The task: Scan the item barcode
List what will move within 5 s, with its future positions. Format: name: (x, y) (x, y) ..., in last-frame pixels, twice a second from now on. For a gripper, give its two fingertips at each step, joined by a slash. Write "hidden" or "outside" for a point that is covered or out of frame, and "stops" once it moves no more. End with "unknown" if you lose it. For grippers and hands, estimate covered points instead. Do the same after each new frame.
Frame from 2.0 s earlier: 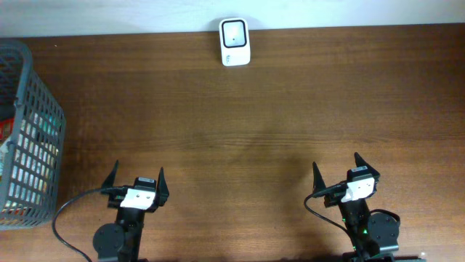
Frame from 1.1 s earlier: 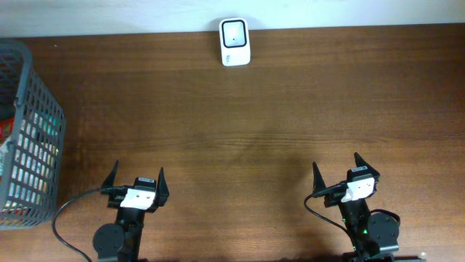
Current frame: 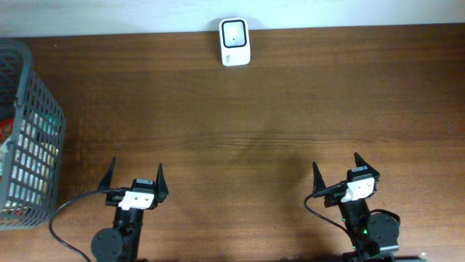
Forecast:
white tube with gold cap: hidden hidden hidden hidden hidden hidden (3, 132) (10, 80) (79, 79) (186, 136) (218, 140)
robot's left gripper: (115, 158)/(157, 165) (118, 159)/(160, 167) (120, 111)/(161, 127) (97, 63)/(137, 61) outside outside/(15, 139) (17, 156)/(18, 156) outside (130, 90)/(131, 90) (183, 151)/(184, 151) (216, 155)/(218, 155)

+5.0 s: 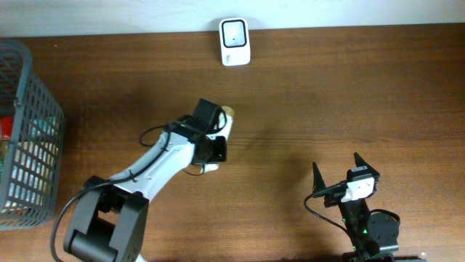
white tube with gold cap: (218, 140) (244, 143) (269, 147) (280, 148) stops
robot's left gripper: (216, 155)/(218, 155) (254, 154)/(255, 154) (242, 149)/(275, 155) outside/(19, 68) outside (3, 220)/(22, 188) outside (127, 96)/(127, 96) (218, 139)/(243, 143) (43, 63)/(82, 44) outside

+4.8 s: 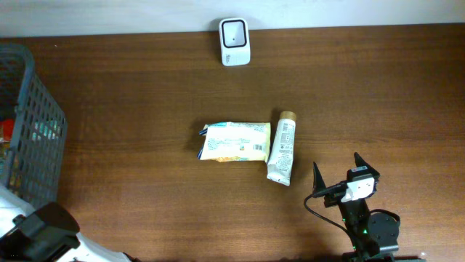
small teal tissue pack: hidden hidden hidden hidden (146, 115) (200, 140) (200, 142) (199, 145) stops
robot's left gripper: outside (7, 141)/(28, 115) (37, 140)/(42, 134) outside (181, 123)/(181, 123) (157, 95)/(193, 99) outside outside/(1, 155) outside/(12, 175) outside (59, 59)/(65, 58)

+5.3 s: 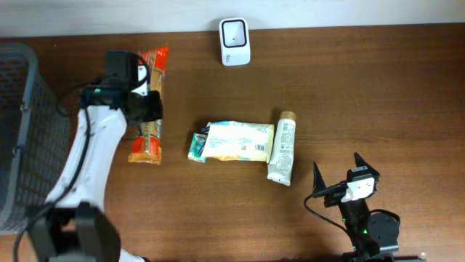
white tube with gold cap: (282, 148) (285, 148) (293, 148) (294, 148) (294, 148) (294, 148) (294, 148) (299, 147) (319, 148) (320, 154) (312, 144)
white and yellow snack pouch: (238, 141) (243, 143) (249, 144) stops
small teal tissue pack: (198, 148) (213, 154) (218, 157) stops
orange spaghetti packet: (149, 106) (196, 144) (199, 147) stops
robot's left gripper: (147, 110)/(152, 109) (191, 148)/(202, 147) (161, 93)/(198, 89) (109, 84)/(146, 85) stops
robot's right gripper: (315, 163)/(353, 153) (315, 163)/(353, 153) (315, 163)/(353, 153) (316, 162)/(354, 153) (312, 158)/(351, 144) (291, 136)/(316, 129) (297, 146)/(310, 150) (294, 147)/(295, 147) (314, 147)/(318, 145) (311, 138)/(339, 141) (311, 153)/(311, 153)

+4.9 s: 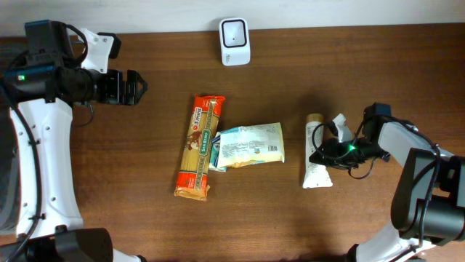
white tube with gold cap: (316, 151) (294, 113) (274, 49) (250, 26) (248, 35) (318, 67) (365, 130) (379, 135) stops
white and yellow snack pouch: (250, 145) (250, 145) (250, 145) (250, 145) (250, 145) (250, 145) (250, 145) (250, 145) (250, 145) (274, 143) (289, 137)
robot's right gripper: (310, 157)/(316, 159) (292, 121)/(292, 121) (272, 80)/(273, 80) (252, 29)/(253, 29) (254, 39)/(254, 39) (324, 78)/(325, 77) (364, 134)/(365, 134) (286, 99)/(309, 100) (188, 143)/(203, 134) (241, 163)/(261, 153) (305, 137)/(330, 139)

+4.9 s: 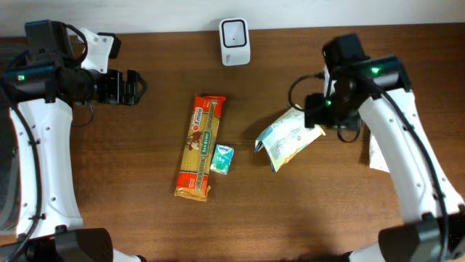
white and yellow snack pouch: (289, 138) (286, 137) (282, 135) (296, 132) (301, 130) (288, 137) (276, 143) (276, 142) (276, 139) stops
robot's right gripper: (305, 123)/(332, 124) (301, 133)/(322, 136) (238, 126)/(255, 125) (292, 150)/(313, 150) (299, 121)/(304, 121) (281, 130)/(283, 130) (264, 115)/(283, 111) (254, 170)/(273, 167) (278, 152)/(299, 150) (281, 132)/(307, 131) (277, 131)/(278, 131)

